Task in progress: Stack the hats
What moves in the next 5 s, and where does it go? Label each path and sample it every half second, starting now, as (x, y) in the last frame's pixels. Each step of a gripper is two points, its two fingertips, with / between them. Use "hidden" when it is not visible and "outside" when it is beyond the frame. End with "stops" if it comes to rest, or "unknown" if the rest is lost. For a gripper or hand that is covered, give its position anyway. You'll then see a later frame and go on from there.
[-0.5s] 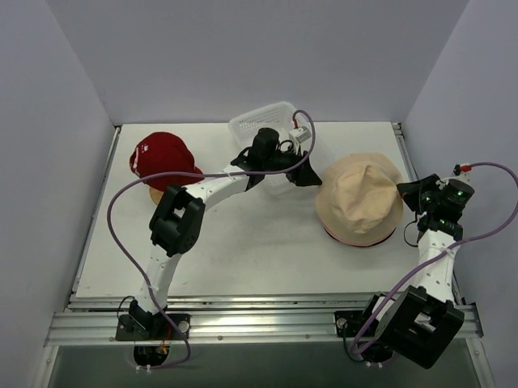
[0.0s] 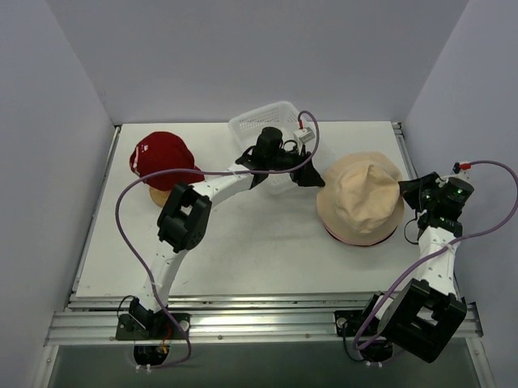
robot's left gripper: (320, 177)/(324, 183) (327, 180)/(327, 180) (326, 170)/(326, 170) (321, 179)/(321, 179) (323, 186)/(323, 186) (318, 186)/(318, 186) (309, 177)/(316, 180) (330, 199)/(338, 206) (329, 201)/(338, 206) (308, 201)/(318, 206) (309, 171)/(320, 175)
robot's right gripper: (399, 183)/(401, 185) (399, 182)/(401, 184) (401, 176)/(402, 178) (392, 184)/(393, 185) (390, 189)/(391, 191) (393, 191)/(395, 194) (411, 188)/(416, 197) (398, 196)/(402, 205) (387, 212)/(391, 220) (400, 211)/(403, 220) (411, 193)/(414, 202)

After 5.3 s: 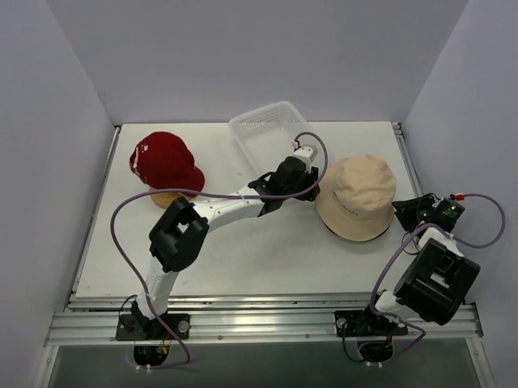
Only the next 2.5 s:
robot's left gripper: (308, 186)/(319, 190) (275, 161)/(300, 169) (245, 163)/(272, 176) (237, 198)/(259, 217) (226, 216)/(247, 236) (206, 212)/(230, 230)
robot's right gripper: (394, 203)/(397, 211) (419, 186)/(423, 196) (361, 130)/(385, 143) (358, 185)/(390, 193) (364, 221)/(397, 224) (355, 229)/(388, 227)

